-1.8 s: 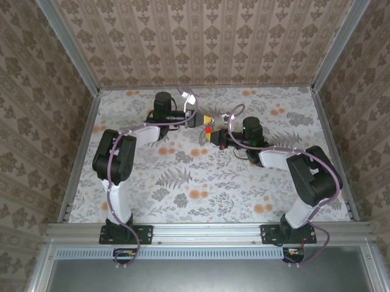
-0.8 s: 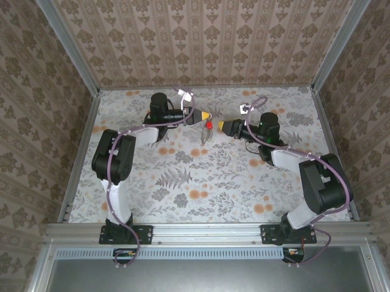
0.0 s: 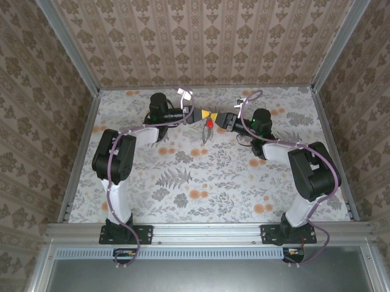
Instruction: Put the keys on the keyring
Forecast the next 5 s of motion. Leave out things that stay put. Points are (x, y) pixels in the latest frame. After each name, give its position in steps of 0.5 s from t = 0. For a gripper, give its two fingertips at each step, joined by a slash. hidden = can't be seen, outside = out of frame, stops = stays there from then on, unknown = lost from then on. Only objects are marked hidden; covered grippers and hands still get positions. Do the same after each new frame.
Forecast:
key with red tag: (210, 123) (210, 123) (210, 124) (212, 130) (214, 135) (214, 137) (214, 137) (214, 137) (213, 137) (213, 135) (214, 132)
metal keyring with plate: (207, 131) (207, 131) (206, 132) (211, 136) (213, 142) (210, 144) (209, 142) (209, 141) (208, 142) (209, 142) (210, 138)
robot's left gripper: (208, 114)/(208, 114) (209, 114)/(209, 114) (210, 115)/(210, 115) (199, 111)/(200, 112) (205, 122)/(206, 123) (209, 125)/(210, 126) (213, 128)/(213, 130) (214, 129)/(214, 129) (213, 128)/(213, 128) (213, 129)/(213, 129) (213, 122)/(213, 122)
robot's right gripper: (212, 115)/(214, 115) (210, 114)/(212, 115) (211, 114)/(212, 114) (216, 121)/(216, 121) (215, 125)/(215, 125) (215, 128)/(215, 128) (214, 127)/(214, 127) (214, 127)/(214, 127) (214, 127)/(214, 127) (217, 128)/(220, 126) (220, 133)/(224, 132)

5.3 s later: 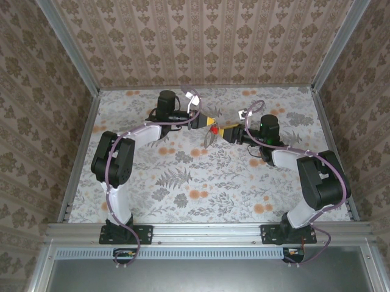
key with red tag: (214, 130) (213, 129) (211, 131) (208, 129) (207, 122) (207, 118) (211, 118) stops
metal keyring with plate: (210, 136) (211, 136) (209, 135) (205, 131) (205, 128) (207, 125) (207, 124) (208, 123) (207, 123) (209, 125) (210, 125)
robot's left gripper: (213, 121)/(213, 121) (213, 121)/(213, 121) (213, 121)/(213, 121) (212, 120)/(212, 120) (207, 111)/(207, 111) (208, 108)/(208, 108) (210, 107)/(210, 107) (213, 109)/(213, 109) stops
robot's right gripper: (219, 131)/(223, 129) (214, 128)/(216, 127) (215, 130)/(215, 130) (211, 129)/(211, 128) (218, 136)/(222, 134) (218, 125)/(223, 124) (212, 123)/(217, 121) (212, 121)/(212, 121) (208, 123)/(208, 123) (219, 125)/(222, 124) (222, 110)/(225, 110)

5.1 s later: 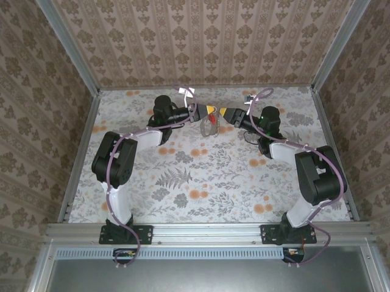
key with red tag: (212, 119) (212, 119) (214, 119) (212, 122) (209, 125) (211, 128) (210, 128) (210, 128) (210, 128) (211, 128) (214, 125)
metal keyring with plate: (210, 125) (209, 126) (209, 125) (207, 129) (206, 133) (209, 134) (211, 134) (210, 135) (207, 136) (210, 134) (214, 131)
robot's left gripper: (213, 109)/(213, 109) (213, 109)/(213, 109) (213, 109)/(213, 109) (204, 107)/(205, 107) (202, 113)/(204, 113) (209, 115)/(210, 117) (209, 118)/(210, 119) (210, 119)/(210, 120) (211, 120)/(211, 120) (212, 120)/(212, 120) (214, 117)/(214, 117)
robot's right gripper: (221, 110)/(223, 110) (216, 109)/(217, 109) (215, 108)/(215, 108) (218, 110)/(218, 111) (213, 115)/(213, 115) (212, 119)/(212, 119) (212, 119)/(212, 119) (212, 118)/(212, 118) (212, 118)/(212, 118) (212, 118)/(212, 118) (220, 121)/(223, 121)

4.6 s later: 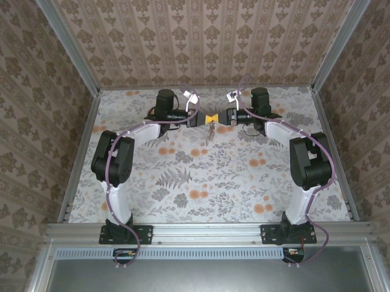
robot's right gripper: (212, 118)/(213, 118) (222, 124)/(226, 124) (219, 129)/(225, 128) (216, 122)/(219, 121) (215, 125)/(215, 125) (214, 126)/(215, 126) (219, 130)/(223, 129) (227, 114)/(230, 114) (225, 112)/(227, 113) (218, 111)/(220, 112) (216, 112)/(218, 112)

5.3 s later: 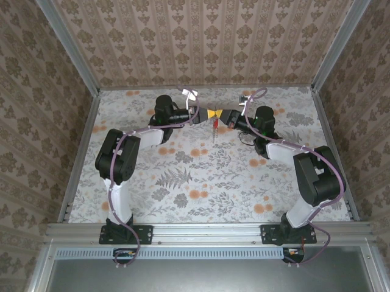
key with red tag: (216, 123) (215, 127) (215, 131) (215, 131) (216, 128) stops
metal keyring with plate: (215, 130) (213, 134) (213, 138) (214, 136) (215, 133) stops
robot's left gripper: (214, 114)/(214, 114) (204, 110)/(205, 111) (209, 119)/(210, 120) (214, 121)/(214, 122) (214, 118)/(215, 119) stops
robot's right gripper: (216, 112)/(217, 112) (217, 116)/(218, 116) (215, 120)/(215, 120) (215, 120)/(215, 120) (216, 116)/(216, 116) (216, 116)/(216, 116) (218, 116)/(221, 116) (228, 126)/(233, 126) (220, 128)/(225, 126) (218, 126)/(222, 124) (220, 126)/(221, 125)

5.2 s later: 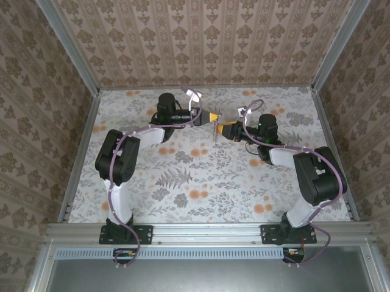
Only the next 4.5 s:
metal keyring with plate: (216, 131) (215, 134) (216, 134) (217, 133) (216, 136) (218, 138) (218, 139) (221, 139) (218, 138) (216, 137)
robot's left gripper: (216, 117)/(217, 117) (216, 117)/(217, 117) (216, 117)/(217, 117) (216, 117)/(216, 117) (216, 121)/(216, 121) (217, 124)/(217, 124) stops

